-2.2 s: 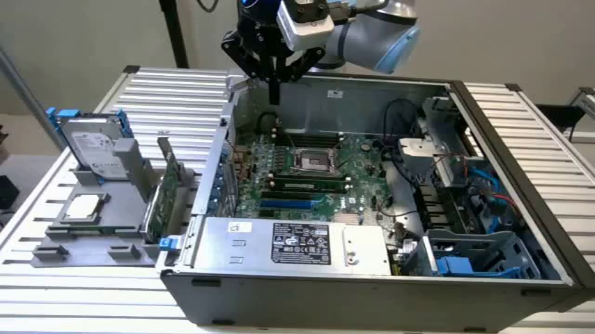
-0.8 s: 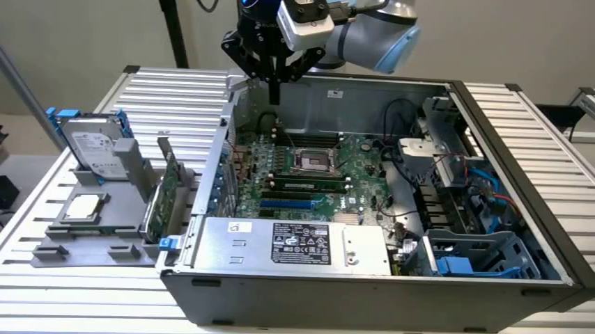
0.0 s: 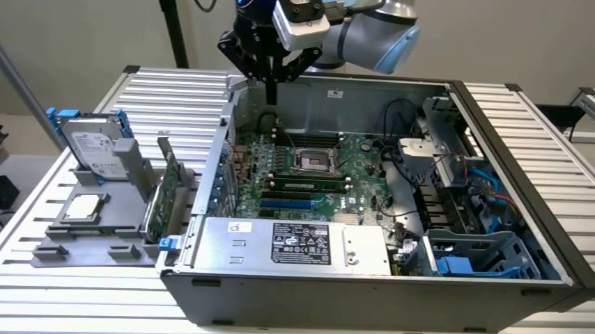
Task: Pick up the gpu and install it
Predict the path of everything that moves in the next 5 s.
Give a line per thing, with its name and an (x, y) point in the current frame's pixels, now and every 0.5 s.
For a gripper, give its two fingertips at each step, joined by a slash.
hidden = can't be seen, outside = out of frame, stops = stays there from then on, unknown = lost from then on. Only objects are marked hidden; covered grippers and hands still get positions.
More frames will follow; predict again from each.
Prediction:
gripper: (273, 101)/(273, 101) (258, 102)/(258, 102) (242, 102)/(242, 102) (226, 103)/(226, 103) (210, 104)/(210, 104) (194, 105)/(194, 105) (178, 107)/(177, 107) (161, 108)/(161, 108) (149, 109)/(149, 108) (144, 112)/(143, 112) (139, 121)/(139, 121)

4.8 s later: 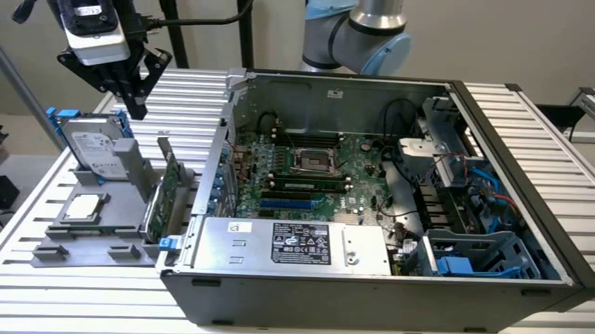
gripper: (141, 117)/(141, 117) (136, 127)/(135, 127) (134, 128)/(134, 128) (134, 128)/(134, 128) (134, 128)/(134, 128) (140, 128)/(129, 127) (146, 128)/(122, 126) (145, 131)/(121, 130) (145, 136)/(121, 135) (147, 142)/(123, 141) (148, 147)/(125, 146)

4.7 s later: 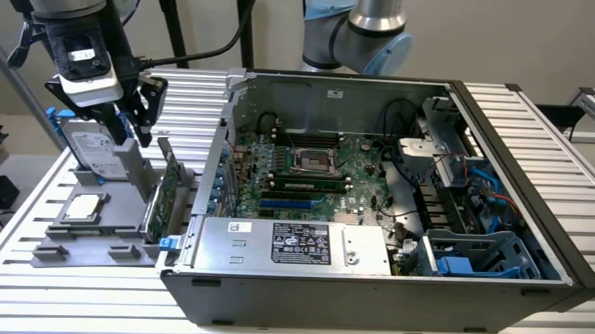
gripper: (147, 144)/(124, 143) (149, 150)/(126, 148) (151, 154)/(128, 153) (153, 159)/(130, 158) (154, 163)/(132, 163) (156, 167)/(134, 167) (158, 172)/(136, 172) (159, 178)/(137, 177) (160, 182)/(139, 182) (162, 186)/(141, 186) (165, 189)/(144, 189)

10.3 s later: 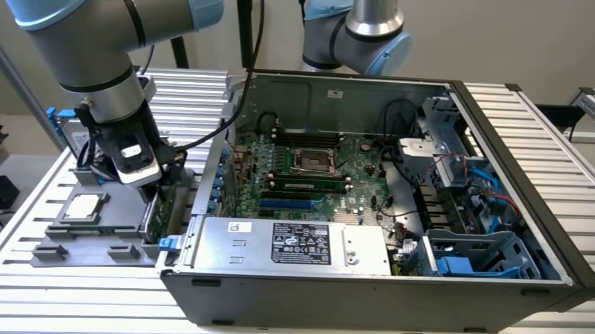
green graphics card: (162, 198) (162, 198) (161, 198) (161, 198) (161, 199) (161, 199) (161, 199) (160, 198) (158, 194) (156, 191) (152, 184)
gripper: (165, 198)/(155, 198) (165, 198)/(155, 198) (165, 198)/(155, 198) (166, 198)/(155, 198) (165, 199)/(155, 198) (165, 199)/(155, 198) (165, 199)/(155, 198) (165, 198)/(155, 197) (163, 195)/(154, 194) (162, 190)/(151, 190) (158, 182)/(147, 181)

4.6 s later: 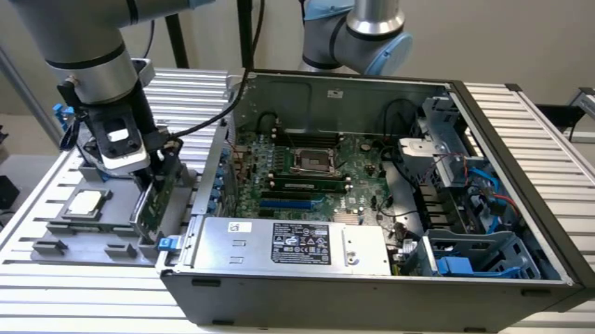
green graphics card: (155, 190) (151, 182) (147, 174) (146, 165) (146, 155) (146, 145) (150, 133) (157, 123) (166, 116) (183, 115) (201, 116)
gripper: (161, 189)/(151, 189) (157, 180)/(146, 179) (153, 170)/(141, 169) (149, 159)/(138, 159) (148, 148)/(136, 147) (151, 135)/(139, 135) (157, 122)/(144, 121) (164, 108)/(150, 108) (174, 101)/(160, 100) (191, 100)/(177, 98) (209, 100)/(196, 99)

